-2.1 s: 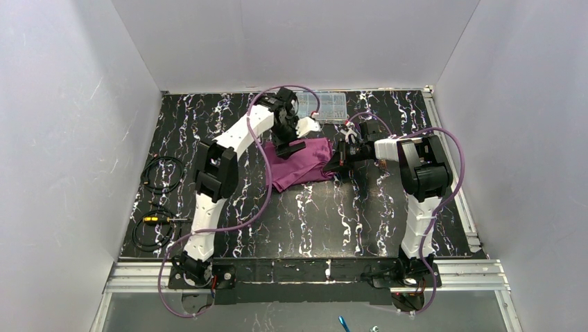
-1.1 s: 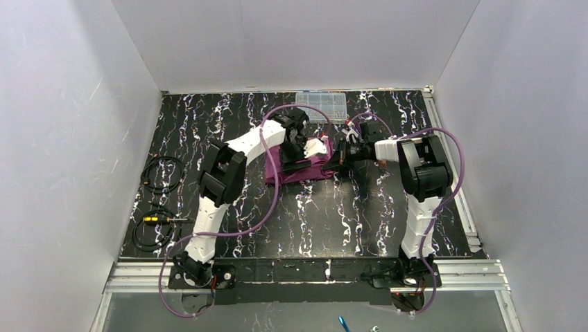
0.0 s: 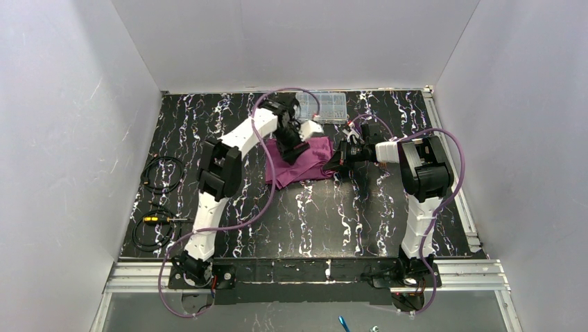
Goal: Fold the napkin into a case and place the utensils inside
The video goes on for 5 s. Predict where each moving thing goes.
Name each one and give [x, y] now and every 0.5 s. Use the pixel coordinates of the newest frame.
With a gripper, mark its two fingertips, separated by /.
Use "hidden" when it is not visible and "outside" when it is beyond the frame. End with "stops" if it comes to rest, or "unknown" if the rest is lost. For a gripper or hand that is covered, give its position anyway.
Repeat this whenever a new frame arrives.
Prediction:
left gripper: [288, 162]/[308, 148] [301, 171]/[321, 155] [306, 172]/[326, 159] [301, 171]/[322, 160] [294, 166]/[315, 159] [290, 161]/[312, 154] [287, 157]/[307, 152] [286, 155]/[308, 149] [290, 151]/[312, 143] [296, 146]/[316, 136] [303, 145]/[323, 134]

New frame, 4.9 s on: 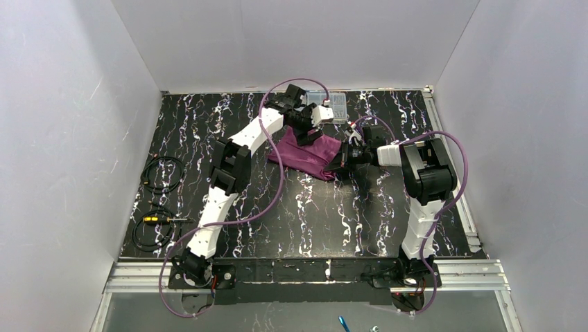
purple cloth napkin: [306, 153] [306, 156] [303, 160] [301, 165] stops
left gripper: [302, 145]/[322, 134] [304, 145]/[323, 134] [298, 149]/[311, 142] [293, 154]/[299, 150] [286, 155]/[292, 153] [279, 155]/[287, 153] [277, 174]/[290, 159] [277, 175]/[290, 160] [277, 174]/[291, 160] [277, 175]/[293, 158] [271, 173]/[286, 150]
right gripper: [325, 169]/[328, 172] [325, 171]/[328, 174] [324, 172]/[327, 175] [324, 173]/[326, 176] [324, 173]/[326, 176] [324, 173]/[327, 175] [326, 171]/[329, 174] [321, 158]/[334, 162] [315, 143]/[323, 145] [310, 149]/[315, 151] [306, 155]/[311, 156]

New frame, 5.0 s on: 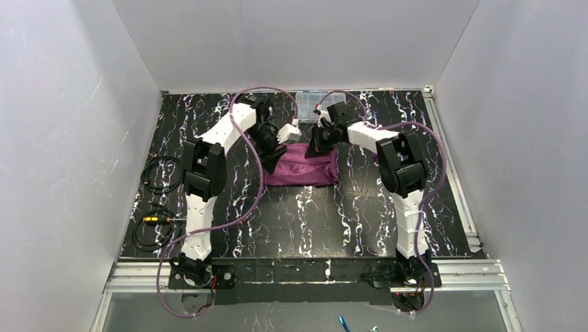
left gripper: [270, 172]/[286, 149] [271, 176]/[287, 154] [271, 176]/[285, 156] [273, 176]/[287, 157] [274, 169]/[285, 154] [276, 164]/[282, 156] stops
right gripper: [306, 155]/[311, 157] [305, 157]/[310, 159] [305, 157]/[310, 159] [305, 158]/[310, 160] [304, 157]/[308, 159] [306, 153]/[312, 155] [315, 150]/[324, 152] [319, 159]/[327, 162] [323, 167]/[329, 171] [328, 173]/[333, 178] [335, 173]/[339, 176]

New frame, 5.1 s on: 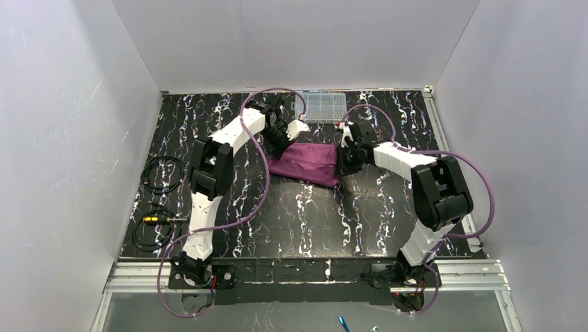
left gripper: [277, 159]/[283, 151] [278, 155]/[285, 148] [278, 155]/[284, 149] [277, 156]/[283, 151] [277, 156]/[283, 151] [278, 155]/[284, 150] [280, 153]/[285, 149] [278, 153]/[285, 149] [280, 152]/[288, 147] [279, 149]/[290, 143] [303, 161]/[308, 158]
right gripper: [337, 172]/[341, 176] [339, 175]/[342, 178] [333, 174]/[337, 177] [325, 171]/[330, 174] [319, 162]/[324, 164] [316, 153]/[321, 155] [316, 153]/[321, 155] [315, 157]/[322, 160] [313, 171]/[320, 174] [313, 177]/[319, 180] [313, 177]/[319, 180]

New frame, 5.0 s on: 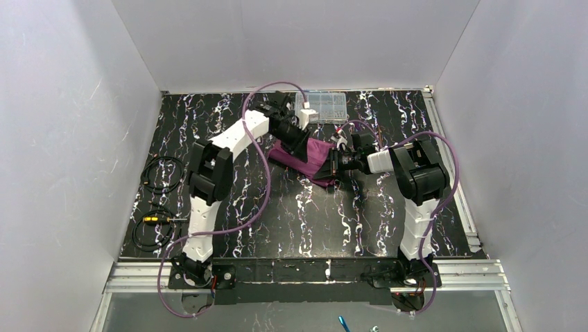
purple cloth napkin: [304, 159] [306, 157] [308, 157] [309, 156] [306, 155] [303, 158] [301, 168] [293, 177] stops
left gripper: [303, 161]/[308, 158] [295, 165]/[298, 161] [290, 167]/[293, 162] [288, 166]/[291, 162] [280, 159]/[285, 155] [270, 150]/[275, 147] [271, 150]/[276, 146] [280, 143]/[285, 140] [272, 135]/[281, 133] [279, 190]/[294, 170] [290, 188]/[309, 170]
right gripper: [313, 177]/[319, 180] [314, 177]/[319, 180] [314, 177]/[320, 180] [313, 158]/[321, 161] [320, 142]/[328, 145] [331, 154]/[336, 157] [325, 178]/[330, 181] [303, 182]/[312, 185] [308, 112]/[322, 117] [318, 139]/[325, 142] [319, 149]/[326, 151]

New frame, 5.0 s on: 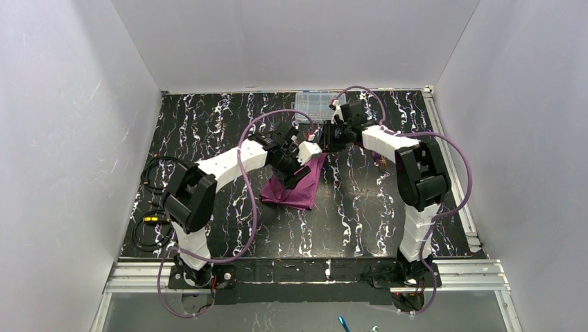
left gripper: [290, 188]/[309, 170] [286, 191]/[306, 173] [283, 192]/[301, 177] [280, 192]/[295, 180] [277, 192]/[288, 184] [279, 195]/[288, 190] [282, 200]/[290, 195] [282, 201]/[289, 197] [276, 195]/[284, 191] stops

